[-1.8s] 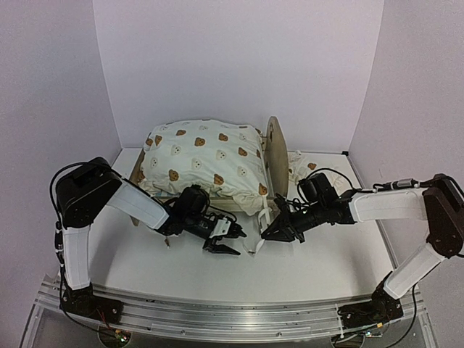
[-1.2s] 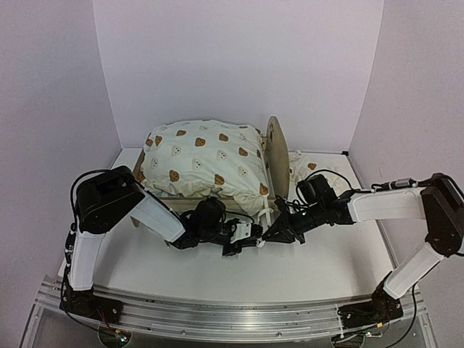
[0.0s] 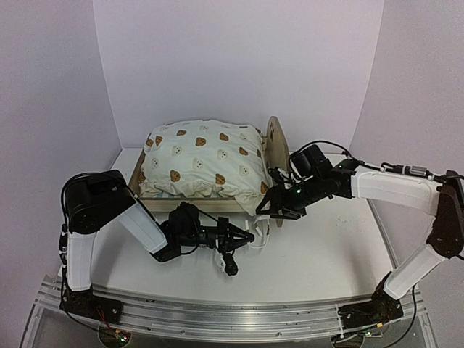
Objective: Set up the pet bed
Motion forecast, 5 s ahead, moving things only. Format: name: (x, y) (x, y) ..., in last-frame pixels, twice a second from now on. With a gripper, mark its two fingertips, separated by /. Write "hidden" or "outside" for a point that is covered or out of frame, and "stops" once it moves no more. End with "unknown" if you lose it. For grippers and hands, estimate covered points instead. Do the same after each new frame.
robot's left gripper: (253, 238)/(253, 238) (253, 238)/(253, 238) (253, 238)/(253, 238) (253, 239)/(253, 239) (255, 235)/(253, 241) (260, 221)/(258, 237) (256, 214)/(265, 219) (262, 219)/(265, 220) (262, 218)/(262, 218) (260, 220)/(260, 221) (250, 222)/(252, 230)
robot's right gripper: (257, 212)/(270, 216) (242, 222)/(250, 226) (246, 230)/(246, 231) (243, 231)/(247, 233) (247, 230)/(247, 230) (271, 224)/(271, 224) (278, 224)/(279, 224) (278, 222)/(279, 222) (276, 224)/(276, 224) (263, 215)/(263, 215) (254, 215)/(254, 215)

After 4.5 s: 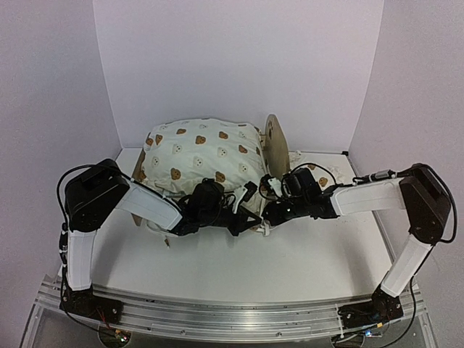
robot's left gripper: (260, 221)/(260, 221) (248, 223)/(250, 232) (239, 206)/(239, 215) (241, 207)/(241, 218) (244, 209)/(244, 212) (244, 211)/(244, 211) (241, 211)/(241, 211) (246, 207)/(246, 207) (249, 206)/(249, 206) (243, 200)/(243, 200) (222, 194)/(222, 194)
robot's right gripper: (262, 215)/(262, 215) (253, 214)/(253, 214) (249, 214)/(249, 214) (246, 215)/(246, 215) (248, 214)/(248, 214) (248, 215)/(251, 213) (256, 220)/(268, 217) (246, 226)/(263, 232) (245, 216)/(255, 224) (273, 228)/(273, 228) (301, 201)/(301, 201)

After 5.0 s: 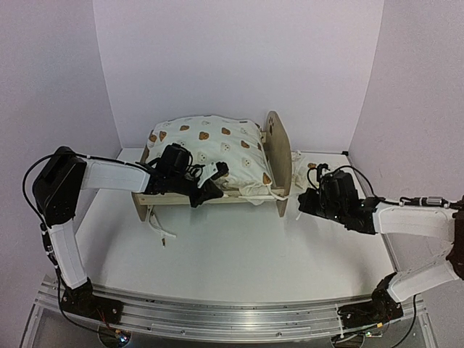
robot's left gripper: (221, 195)/(221, 195) (205, 216)/(205, 216) (208, 250)/(208, 250) (208, 248)/(208, 248) (227, 244)/(227, 244) (226, 244)/(226, 245) (226, 246)/(226, 246) (222, 235)/(213, 254) (180, 167)/(185, 187) (166, 173)/(170, 184) (170, 165)/(170, 165)
robot's right gripper: (301, 199)/(301, 199) (275, 176)/(275, 176) (274, 170)/(274, 170) (277, 173)/(277, 173) (285, 224)/(285, 224) (277, 185)/(278, 185) (268, 173)/(268, 173) (279, 245)/(289, 246) (261, 187)/(277, 187) (226, 185)/(242, 185) (230, 185)/(235, 185)

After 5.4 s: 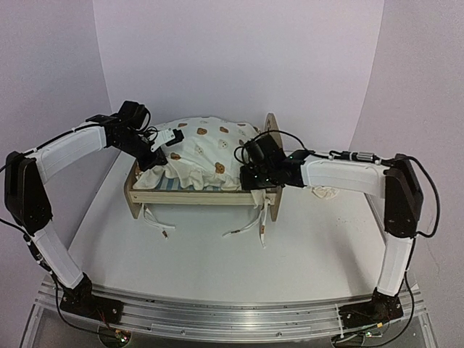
wooden pet bed frame: (210, 168) (210, 168) (210, 168) (210, 168) (210, 168) (223, 174) (236, 179) stops
large bear-print cushion with ties: (202, 155) (202, 157) (201, 163) (200, 168) (200, 168) (216, 174) (230, 179) (233, 180) (233, 178) stops
robot's left gripper: (166, 163)/(166, 163) (162, 164)/(162, 164) (160, 174)/(160, 181) (147, 147)/(156, 160) (109, 162)/(119, 167) (131, 188)/(138, 197) (159, 194)/(162, 206) (153, 176)/(157, 189) (164, 179)/(167, 195) (177, 192)/(177, 213) (182, 194)/(182, 194)
robot's right gripper: (247, 180)/(247, 180) (260, 179)/(260, 179) (267, 177)/(270, 177) (257, 164)/(280, 165) (276, 169)/(300, 169) (293, 170)/(317, 171) (286, 162)/(304, 161) (191, 237)/(203, 227) (194, 210)/(194, 210) (198, 192)/(199, 192) (203, 195)/(203, 195)

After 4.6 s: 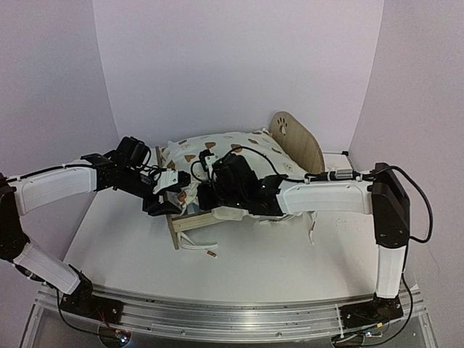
robot's left gripper: (180, 192)/(180, 212) (183, 192)/(183, 192) (184, 189)/(184, 189) (185, 189)/(185, 189) (185, 189)/(185, 189) (185, 189)/(185, 189) (180, 196)/(180, 196) (179, 197)/(179, 197) (183, 194)/(183, 194) (177, 194)/(177, 194) (177, 195)/(177, 195)
robot's right gripper: (198, 192)/(198, 192) (205, 194)/(208, 194) (179, 210)/(186, 206) (180, 213)/(184, 212) (175, 211)/(178, 210) (176, 209)/(176, 209) (181, 215)/(181, 215) (179, 211)/(179, 211) (190, 193)/(190, 193) (206, 169)/(209, 170) (190, 250)/(203, 244)

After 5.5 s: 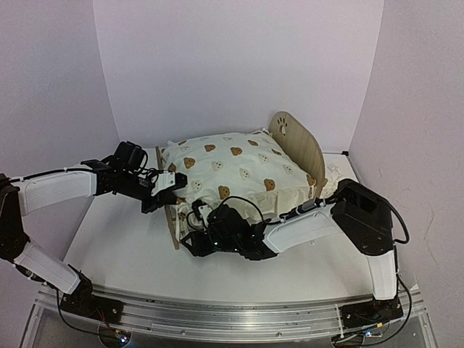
robot's left gripper: (177, 202)/(177, 203) (173, 203)/(171, 217) (171, 200)/(170, 215) (154, 191)/(157, 202) (154, 210)/(156, 221) (164, 207)/(163, 220) (176, 223)/(175, 235) (175, 225)/(173, 238) stops
robot's right gripper: (184, 242)/(196, 238) (186, 236)/(198, 232) (192, 256)/(203, 249) (180, 249)/(189, 240) (172, 238)/(174, 236) (182, 245)/(182, 245) (190, 255)/(190, 254) (211, 264)/(215, 262) (209, 260)/(216, 254) (211, 265)/(215, 262) (218, 264)/(219, 264)

